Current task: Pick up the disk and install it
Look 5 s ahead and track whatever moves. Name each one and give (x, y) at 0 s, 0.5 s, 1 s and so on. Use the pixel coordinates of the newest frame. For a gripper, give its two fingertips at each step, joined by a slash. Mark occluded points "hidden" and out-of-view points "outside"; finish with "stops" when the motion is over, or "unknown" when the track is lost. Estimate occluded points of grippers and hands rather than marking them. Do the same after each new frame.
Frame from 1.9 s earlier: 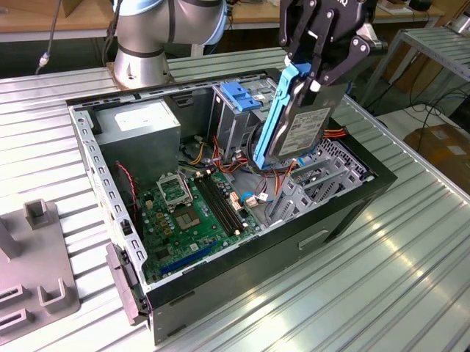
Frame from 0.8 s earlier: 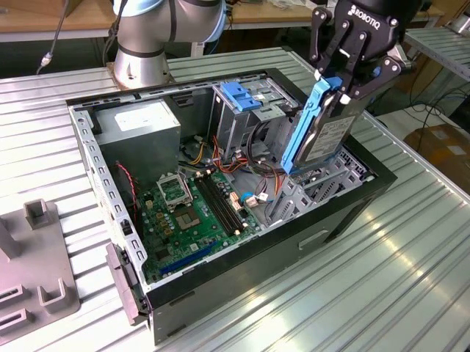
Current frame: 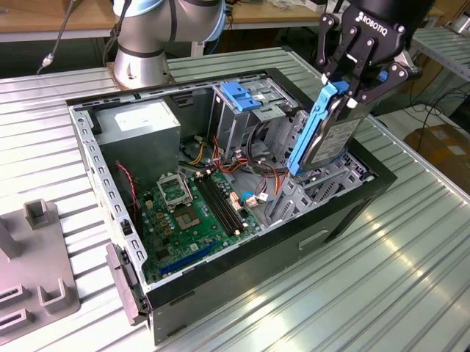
hard disk in blue caddy: (336, 127) (337, 130) (338, 134) (339, 137) (337, 141) (335, 145) (333, 149) (331, 153) (328, 156) (327, 158) (326, 161)
gripper: (327, 103)/(340, 116) (331, 109)/(344, 122) (331, 112)/(344, 124) (331, 115)/(344, 128) (329, 120)/(341, 132) (326, 124)/(339, 136) (324, 127)/(337, 140) (322, 131)/(334, 143) (320, 135)/(332, 147) (318, 139)/(329, 151) (315, 144)/(326, 156)

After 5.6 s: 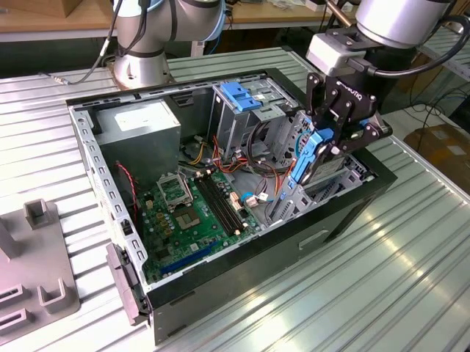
hard disk in blue caddy: (324, 164) (324, 164) (314, 178) (307, 188) stops
gripper: (315, 144)/(326, 156) (315, 144)/(326, 156) (313, 142)/(328, 158) (314, 144)/(326, 157) (320, 152)/(321, 154) (322, 154)/(322, 154) (322, 154)/(322, 154) (322, 154)/(322, 154) (324, 153)/(324, 154) (331, 151)/(332, 151) (335, 148)/(335, 148)

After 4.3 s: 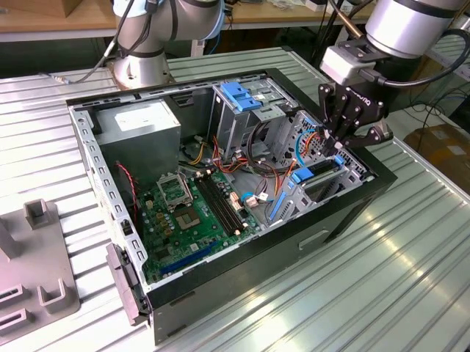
gripper: (329, 152)/(329, 152) (334, 149)/(334, 149) (337, 147)/(337, 147) (339, 145)/(339, 146) (342, 144)/(342, 144) (344, 144)/(344, 144) (344, 143)/(344, 143) (346, 141)/(346, 141) (348, 138)/(349, 138) (348, 135)/(351, 137) (348, 134)/(353, 137)

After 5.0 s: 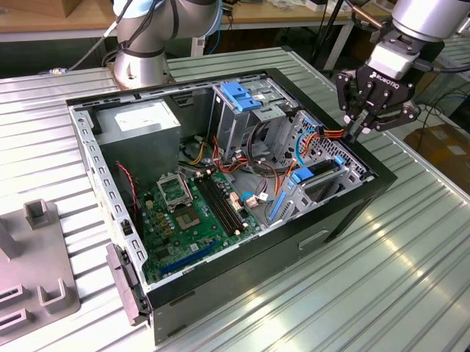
gripper: (348, 134)/(353, 137) (347, 133)/(355, 137) (347, 133)/(355, 137) (351, 132)/(359, 136) (350, 131)/(361, 136) (348, 132)/(361, 136) (345, 128)/(357, 132) (344, 128)/(356, 131) (343, 128)/(355, 131) stops

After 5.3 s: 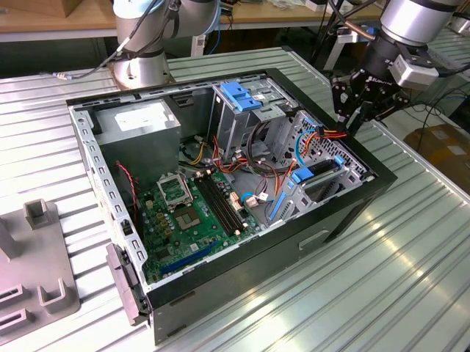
gripper: (339, 128)/(351, 130) (339, 129)/(351, 131) (339, 129)/(351, 131) (343, 129)/(347, 130) (345, 128)/(349, 128) (345, 128)/(349, 128) (342, 129)/(346, 129) (338, 130)/(342, 131) stops

